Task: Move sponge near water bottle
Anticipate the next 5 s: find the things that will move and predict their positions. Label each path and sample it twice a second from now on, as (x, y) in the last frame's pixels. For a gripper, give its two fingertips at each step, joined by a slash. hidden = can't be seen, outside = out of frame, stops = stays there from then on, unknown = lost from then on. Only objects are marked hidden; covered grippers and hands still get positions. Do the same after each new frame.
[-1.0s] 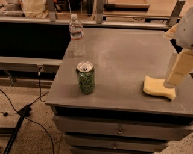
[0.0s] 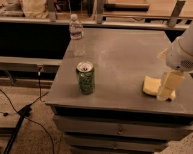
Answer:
yellow sponge: (159, 88) (159, 88) (159, 88) (159, 88) (158, 88) (153, 76) (143, 57) (118, 41) (91, 33) (86, 36) (90, 37)
clear plastic water bottle: (77, 36) (77, 36) (77, 36) (77, 36) (77, 36) (77, 36) (77, 36) (77, 36) (77, 36) (73, 33) (60, 25)
robot gripper: (161, 98)/(159, 56) (160, 102)/(157, 66) (159, 99)/(157, 74) (158, 97)/(157, 80) (158, 97)/(157, 82) (153, 84)/(151, 70) (144, 65)/(141, 50) (119, 50)/(117, 34) (92, 42)/(92, 27) (86, 44)/(87, 30) (89, 45)/(90, 31)

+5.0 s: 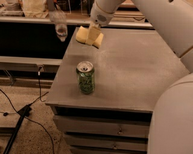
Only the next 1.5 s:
yellow sponge: (90, 37) (91, 40) (90, 46) (91, 45)
robot gripper: (89, 45)/(90, 31) (90, 47)/(91, 35) (89, 53)/(90, 41) (89, 52)/(91, 39)

